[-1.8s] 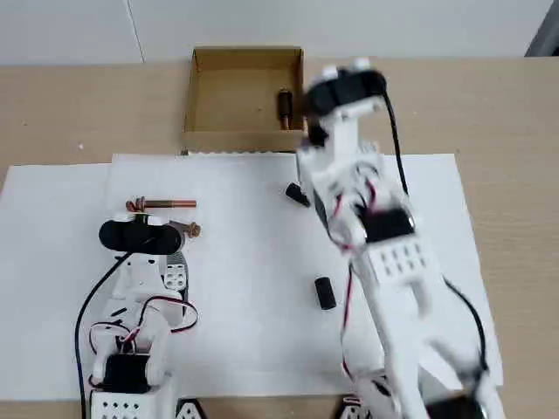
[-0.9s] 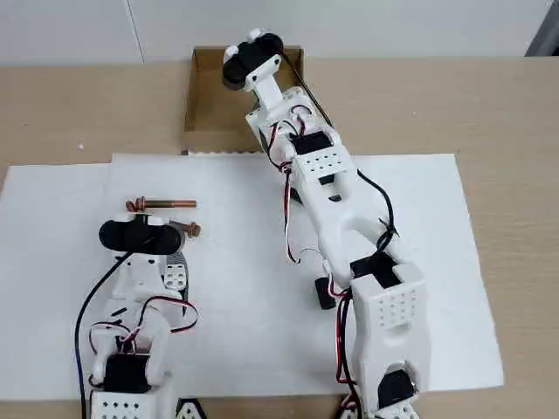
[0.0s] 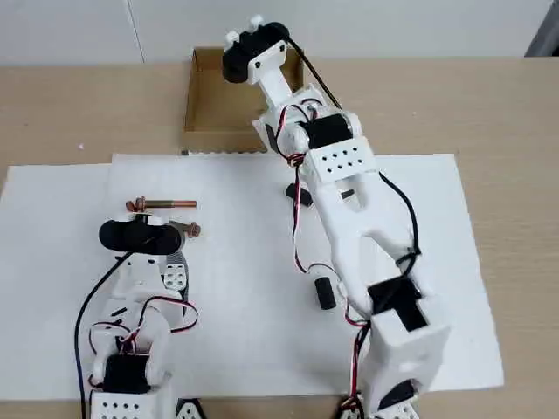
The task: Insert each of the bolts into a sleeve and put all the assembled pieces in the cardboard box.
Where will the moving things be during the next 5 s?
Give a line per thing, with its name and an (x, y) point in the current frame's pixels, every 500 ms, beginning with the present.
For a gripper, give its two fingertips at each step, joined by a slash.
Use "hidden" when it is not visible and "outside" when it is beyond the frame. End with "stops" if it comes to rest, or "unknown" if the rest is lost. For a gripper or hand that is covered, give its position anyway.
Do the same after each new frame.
left gripper: (168, 225)/(176, 225) (168, 225)/(176, 225) (168, 225)/(176, 225) (168, 225)/(176, 225) (168, 225)/(176, 225) (168, 225)/(176, 225) (168, 225)/(176, 225) (166, 223)/(173, 223) (157, 209)/(165, 209) (154, 186)/(163, 185) (141, 195)/(155, 191)
right gripper: (271, 119)/(290, 110) (284, 148)/(301, 140) (289, 179)/(306, 170) (291, 192)/(310, 183) (291, 194)/(309, 187) (292, 196)/(309, 191) (303, 197)/(320, 192) (326, 203)/(344, 200) (361, 232)/(380, 231) (377, 232)/(396, 236) (377, 232)/(396, 236)

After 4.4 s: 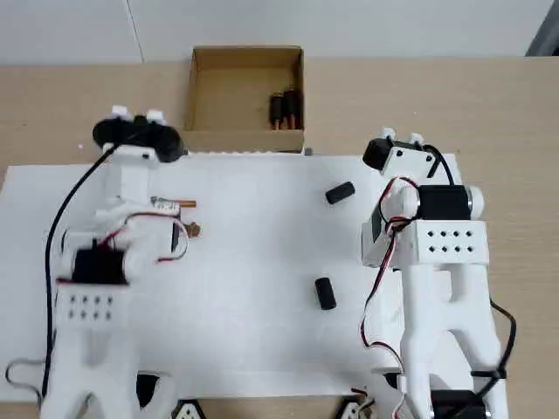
black sleeve: hidden hidden hidden hidden hidden hidden hidden hidden (396, 237) (392, 250) (356, 242)
copper bolt: (165, 204) (165, 204) (165, 204) (165, 204) (165, 204) (165, 204) (164, 208) (167, 196) (195, 176) (214, 181) (208, 197)
left gripper: (156, 184)/(165, 184) (144, 193)/(156, 190) (130, 210)/(146, 204) (131, 219)/(150, 206) (137, 220)/(155, 208) (147, 212)/(156, 203) (153, 208)/(160, 201) (158, 197)/(165, 190) (188, 173)/(199, 170) (207, 175)/(223, 174) (197, 190)/(216, 186)
right gripper: (377, 232)/(396, 236) (377, 232)/(396, 236) (377, 231)/(396, 234) (377, 229)/(396, 233) (377, 228)/(396, 231) (377, 228)/(396, 231) (377, 228)/(396, 231) (381, 229)/(400, 231) (386, 244)/(406, 242) (380, 253)/(402, 251) (346, 246)/(366, 241)

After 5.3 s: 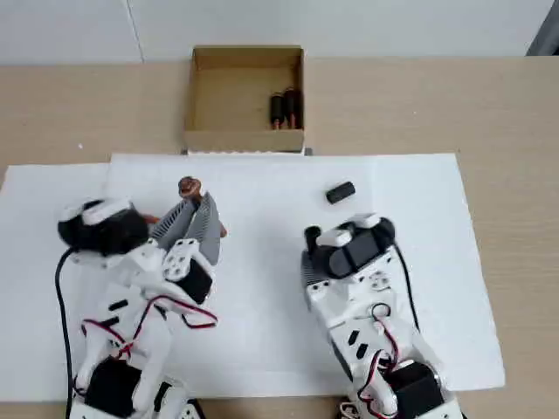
black sleeve: (315, 242) (268, 253) (258, 255) (257, 251) (259, 253) (259, 253) (266, 249) (289, 222) (278, 169) (267, 116) (260, 85)
copper bolt: (204, 206) (205, 209) (224, 216) (229, 220) (242, 236) (252, 248) (264, 250) (290, 224) (279, 171) (268, 119) (261, 88)
left gripper: (190, 199)/(208, 193) (190, 203)/(208, 194) (209, 209)/(227, 201) (215, 213)/(233, 206) (229, 229)/(247, 222) (231, 227)/(256, 225) (217, 216)/(246, 218) (179, 213)/(185, 213) (176, 223)/(183, 223) (172, 234)/(180, 234) (170, 241)/(178, 240)
right gripper: (305, 250)/(325, 242) (259, 263)/(279, 251) (250, 263)/(270, 246) (248, 262)/(269, 243) (249, 263)/(269, 243) (250, 263)/(269, 244) (257, 259)/(276, 241) (280, 231)/(299, 218) (270, 176)/(287, 166) (259, 122)/(275, 114) (253, 93)/(269, 86)

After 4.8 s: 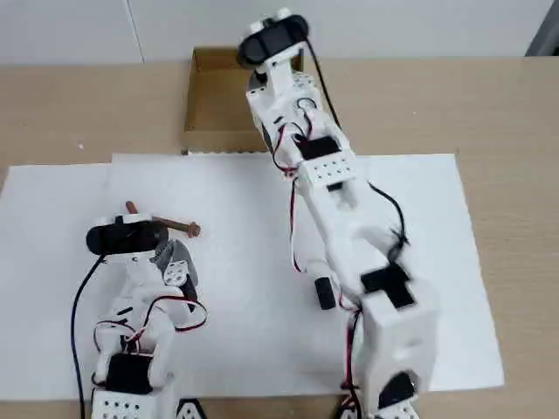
black sleeve: (260, 85) hidden hidden hidden hidden (264, 112) stops
copper bolt: (261, 88) hidden hidden hidden hidden (266, 115) stops
right gripper: (253, 89)/(268, 83) (254, 98)/(270, 91) (254, 108)/(272, 99) (254, 117)/(273, 107) (263, 139)/(282, 130) (296, 191)/(317, 184) (309, 258)/(332, 251) (312, 287)/(335, 279) (315, 298)/(336, 291) (317, 297)/(334, 292) (319, 258)/(337, 253)

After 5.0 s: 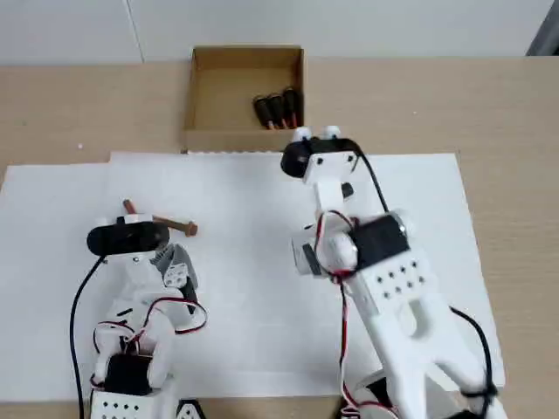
black sleeve: hidden hidden (368, 242) (385, 263) (385, 263) (385, 263) (385, 263) (385, 263) (385, 263) (389, 263) (394, 263)
copper bolt: (169, 223) (169, 223) (169, 223) (169, 223) (169, 223) (169, 223) (169, 223) (169, 222) (169, 222) (181, 207) (194, 188)
left gripper: (170, 244)/(178, 244) (158, 223)/(166, 222) (150, 207)/(159, 208) (150, 199)/(158, 203) (144, 214)/(146, 230) (145, 214)/(145, 238) (149, 215)/(149, 237) (154, 217)/(153, 233) (158, 219)/(157, 229) (172, 202)/(176, 211) (189, 181)/(198, 189)
right gripper: (319, 258)/(337, 253) (340, 249)/(360, 246) (357, 251)/(380, 251) (371, 268)/(397, 272) (371, 268)/(397, 272) (371, 268)/(397, 272) (371, 268)/(397, 272) (371, 268)/(397, 272) (371, 268)/(397, 272) (375, 268)/(402, 271) (381, 268)/(407, 269)

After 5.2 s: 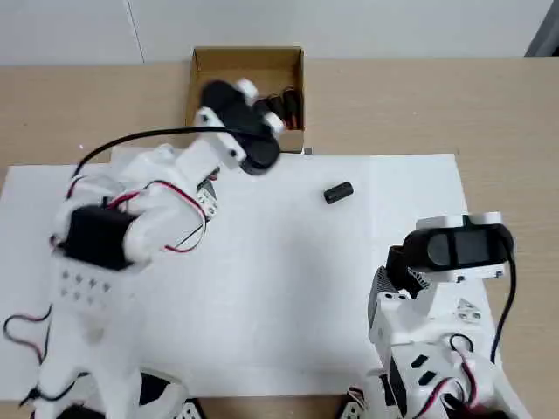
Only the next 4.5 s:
black sleeve: (397, 263) (395, 252) (356, 241) (303, 247) (273, 258) (269, 259) (269, 260) (269, 260) (269, 261) (279, 254)
copper bolt: (200, 181) (194, 212) (192, 232) (201, 232) (232, 226) (234, 229) (245, 240) (256, 251) (266, 263) (278, 255)
left gripper: (196, 173)/(207, 181) (192, 195)/(209, 201) (182, 218)/(201, 218) (183, 218)/(202, 214) (212, 216)/(234, 208) (214, 216)/(236, 209) (223, 223)/(250, 221) (231, 230)/(264, 232) (240, 237)/(279, 244) (209, 217)/(231, 220)
right gripper: (383, 268)/(409, 268) (381, 257)/(406, 257) (344, 247)/(366, 244) (291, 256)/(312, 247) (263, 266)/(283, 255) (259, 268)/(279, 253) (259, 269)/(279, 253) (259, 269)/(279, 254) (259, 270)/(279, 254) (268, 262)/(289, 248)

